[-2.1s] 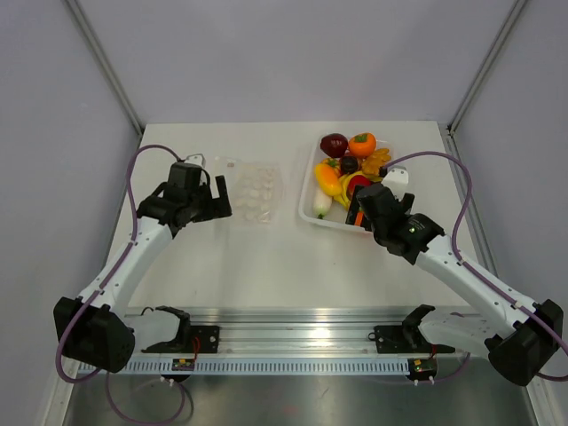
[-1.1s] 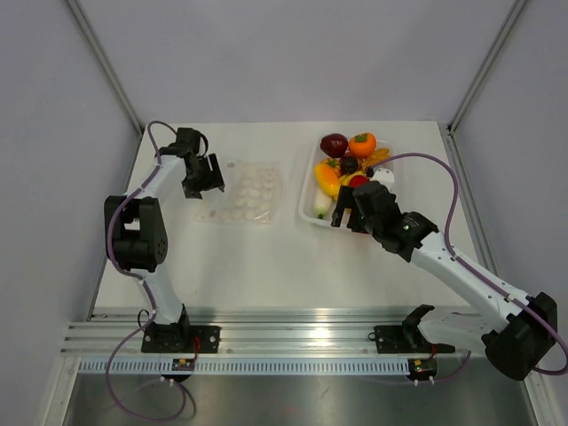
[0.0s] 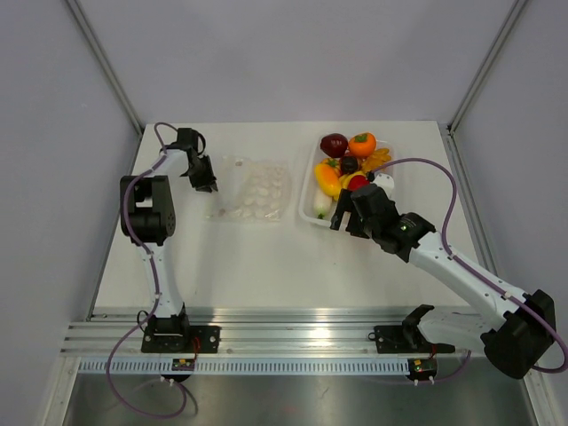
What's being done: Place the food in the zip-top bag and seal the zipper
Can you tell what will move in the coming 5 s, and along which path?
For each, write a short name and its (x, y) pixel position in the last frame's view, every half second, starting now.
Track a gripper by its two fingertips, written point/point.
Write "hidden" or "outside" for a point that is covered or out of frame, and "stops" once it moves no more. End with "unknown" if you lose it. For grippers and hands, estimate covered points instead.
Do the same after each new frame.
clear dotted zip-top bag: (250, 190) (254, 190) (261, 191) (272, 189) (280, 188) (282, 188) (283, 185) (282, 184) (265, 178) (250, 177) (262, 193)
robot's left gripper: (212, 191)/(217, 189) (219, 193)/(219, 193) (226, 185)/(227, 185) (262, 186)/(262, 186) (271, 185)/(271, 185) (274, 186)/(274, 186) (262, 176)/(269, 177) (245, 186)/(260, 183) (251, 194)/(251, 194) (227, 167)/(228, 167) (255, 192)/(255, 192)
robot's right gripper: (334, 219)/(363, 226) (326, 215)/(356, 221) (300, 205)/(330, 207) (277, 194)/(296, 196) (266, 204)/(285, 205) (272, 205)/(279, 205) (275, 200)/(275, 200) (276, 201)/(276, 201) (276, 201)/(276, 201) (264, 191)/(264, 191) (289, 208)/(289, 208)

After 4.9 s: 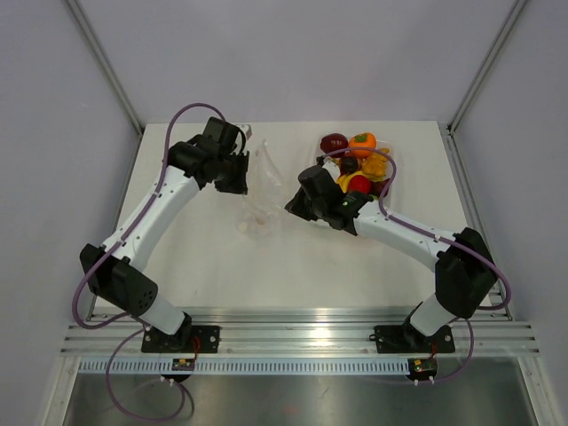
clear dotted zip-top bag: (261, 192) (264, 197) (267, 198) (270, 199) (268, 202) stops
yellow mango: hidden hidden (329, 178) hidden hidden (327, 180) (328, 180) (328, 180) hidden (302, 180) (296, 195)
robot's left gripper: (246, 191)/(246, 191) (264, 195)/(264, 195) (265, 196)/(265, 196) (270, 196)/(270, 196) (279, 195)/(279, 195) (279, 197)/(279, 197) (278, 198)/(278, 198) (278, 198)/(278, 198) (279, 200)/(279, 200) (281, 198)/(281, 198) (283, 194)/(283, 194)
robot's right gripper: (288, 207)/(288, 207) (284, 205)/(301, 210) (287, 198)/(287, 198) (301, 199)/(301, 199) (293, 192)/(315, 195) (325, 173)/(351, 178) (317, 175)/(345, 170) (318, 190)/(339, 184) (322, 184)/(340, 180) (296, 199)/(314, 195) (288, 207)/(306, 205)

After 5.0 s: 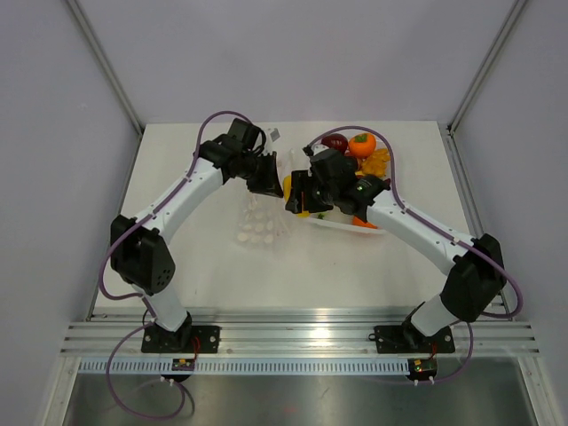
yellow mango: (296, 195) (284, 214) (261, 224) (258, 225) (258, 225) (257, 226) (257, 226) (259, 225) (258, 227) stops
round red fruit: hidden hidden (358, 187) (358, 187) (358, 187) (355, 188) (355, 178) (308, 190) (280, 221) (272, 224) (272, 224)
robot's right gripper: (288, 207)/(306, 205) (285, 204)/(311, 202) (334, 175)/(362, 180) (344, 186)/(371, 191) (345, 186)/(371, 190) (348, 183)/(368, 187) (347, 171)/(368, 176) (301, 185)/(321, 187) (289, 187)/(318, 189) (365, 171)/(390, 178) (365, 188)/(388, 189)

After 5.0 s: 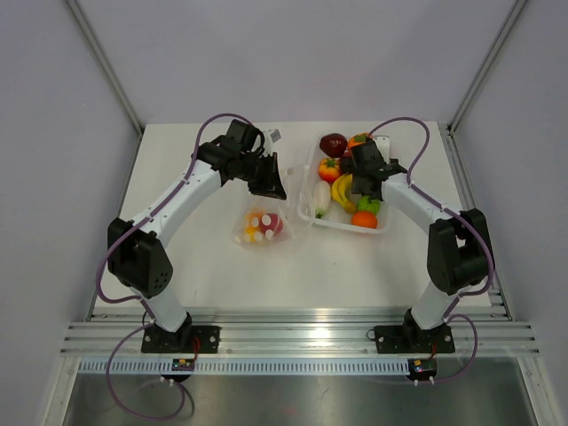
orange persimmon with green top: (362, 145) (362, 145) (362, 145) (362, 145) (362, 145) (362, 145) (362, 145) (360, 146) (361, 146) (366, 148) (350, 162)
robot's right gripper: (365, 188)/(388, 189) (368, 188)/(386, 189) (367, 188)/(383, 190) (318, 191)/(334, 192) (287, 202)/(313, 200) (353, 166)/(373, 173) (362, 153)/(386, 165) (358, 143)/(379, 154) (356, 142)/(371, 152) (363, 151)/(375, 159) (351, 159)/(366, 164)

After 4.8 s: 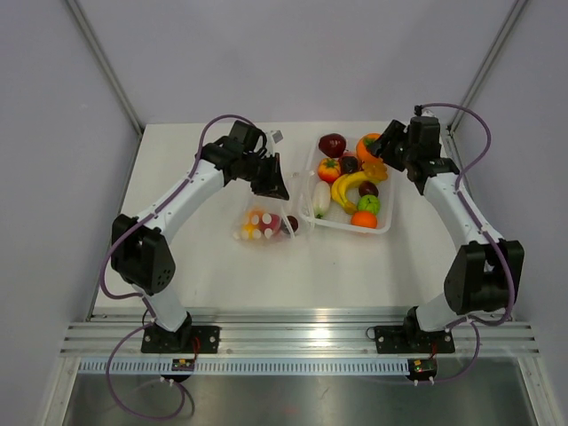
orange persimmon with green top: (370, 147) (320, 183) (295, 202) (279, 199) (273, 200) stops
dark brown round fruit: (348, 165) hidden hidden (349, 164) (349, 164) (349, 164) (349, 164) (352, 162) (346, 168) (314, 204) (294, 227)
robot's left gripper: (288, 197)/(288, 196) (289, 195)/(289, 195) (289, 192)/(289, 192) (285, 189)/(285, 189) (281, 186)/(281, 186) (281, 189)/(281, 189) stops
robot's right gripper: (369, 148)/(383, 155) (315, 188)/(330, 190) (293, 205)/(313, 208) (315, 185)/(339, 189) (360, 172)/(376, 181) (346, 168)/(368, 175) (340, 164)/(361, 168) (344, 166)/(358, 169) (331, 166)/(347, 168) (294, 202)/(309, 201) (287, 210)/(313, 208)

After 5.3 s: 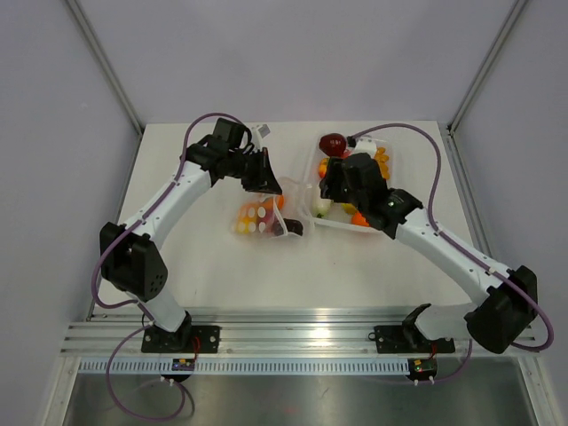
clear dotted zip-top bag: (272, 210) (278, 210) (278, 211) (278, 211) (277, 212) (280, 211) (283, 209) (286, 208) (285, 204) stops
yellow mango: (247, 220) (251, 225) (251, 225) (250, 225) (249, 225) (253, 225) (258, 225) (262, 225) (260, 215) stops
round red fruit: (266, 221) (271, 223) (270, 223) (270, 224) (269, 225) (273, 224) (278, 222) (283, 221) (279, 217) stops
dark red fig-shaped fruit: (280, 227) (284, 226) (284, 227) (283, 228) (282, 229) (286, 227) (291, 225) (295, 223) (292, 220) stops
orange persimmon with green top: (273, 202) (274, 202) (274, 203) (273, 204) (273, 205) (276, 203) (280, 202) (284, 200) (286, 196) stops
dark brown round fruit: (294, 227) (298, 225) (298, 225) (298, 226) (297, 227) (300, 225) (304, 223) (308, 221) (303, 222) stops
yellow-brown ginger root: (376, 164) hidden hidden hidden hidden hidden hidden hidden (356, 169) (325, 187) (305, 194)
robot's left gripper: (281, 191)/(281, 191) (280, 189)/(280, 189) (280, 189)/(280, 189) (280, 190)/(280, 190) (280, 192)/(280, 192) (281, 192)/(281, 192) (281, 192)/(281, 192) (283, 182)/(283, 182) (287, 181)/(287, 181) stops
robot's right gripper: (321, 184)/(338, 185) (344, 167)/(366, 173) (354, 165)/(377, 165) (358, 170)/(378, 162) (364, 167)/(380, 161) (370, 165)/(375, 163) (369, 166)/(374, 165) (364, 163)/(369, 162) (352, 167)/(357, 167) (326, 186)/(330, 186) (308, 193)/(312, 192)

